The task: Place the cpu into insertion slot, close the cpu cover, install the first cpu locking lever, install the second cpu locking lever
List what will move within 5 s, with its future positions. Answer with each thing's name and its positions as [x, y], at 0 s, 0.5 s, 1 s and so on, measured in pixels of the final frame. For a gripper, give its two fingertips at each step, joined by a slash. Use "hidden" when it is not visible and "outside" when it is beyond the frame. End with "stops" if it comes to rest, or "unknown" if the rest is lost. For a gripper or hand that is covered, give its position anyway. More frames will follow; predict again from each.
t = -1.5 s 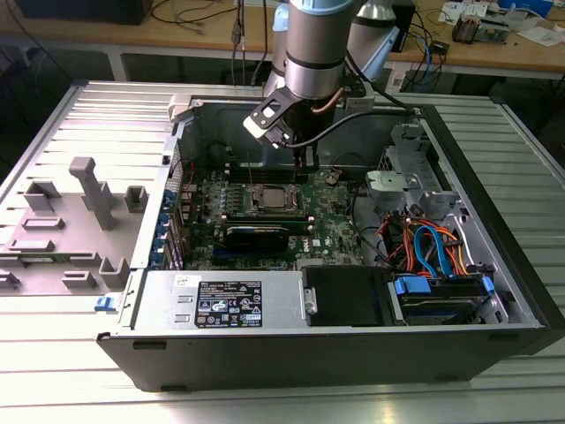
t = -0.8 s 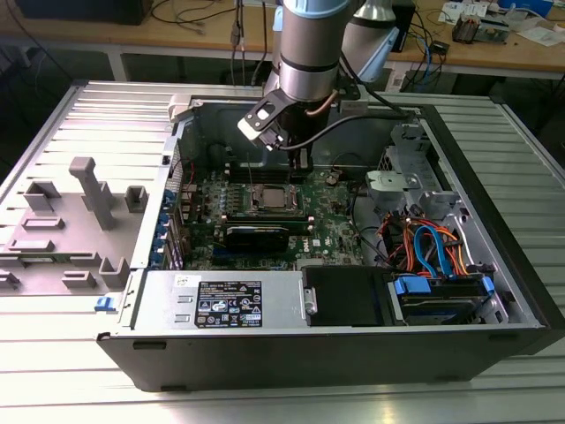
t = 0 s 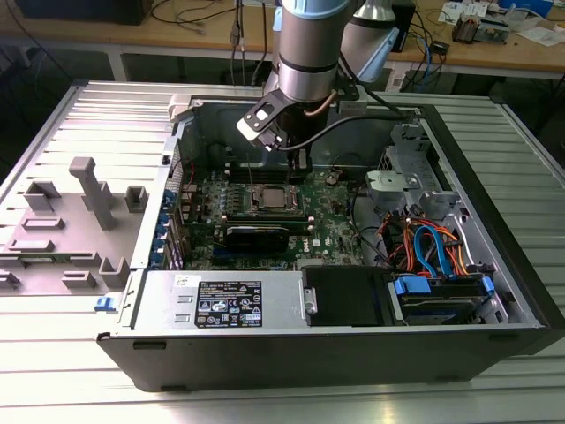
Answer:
metal CPU socket cover: [274, 176] [274, 176] [274, 176] [274, 176] [274, 176] [274, 177] [274, 180] [274, 184] [274, 189] [274, 193] [274, 195]
gripper: [292, 182]/[292, 182] [288, 183]/[288, 182] [282, 183]/[282, 183] [280, 184]/[280, 184] [280, 184]/[280, 184] [277, 184]/[277, 184] [268, 187]/[268, 186] [264, 189]/[264, 189] [263, 192]/[263, 192] stops

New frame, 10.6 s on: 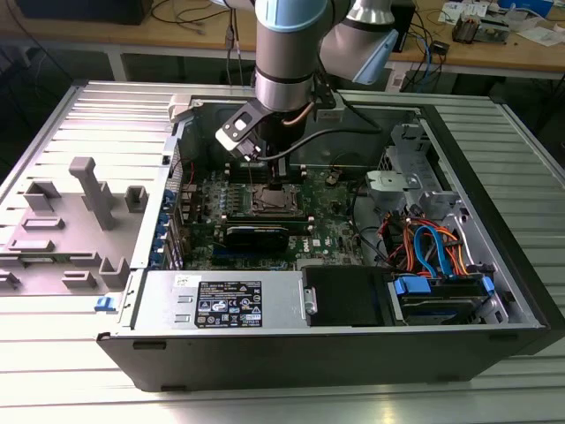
gripper: [273, 187]/[273, 187] [273, 185]/[273, 185] [273, 182]/[273, 182] [273, 180]/[273, 179] [274, 178]/[274, 178] [274, 178]/[274, 178] [274, 178]/[274, 178] [274, 177]/[274, 177] [274, 175]/[274, 175] [274, 172]/[274, 172] [274, 168]/[274, 168]

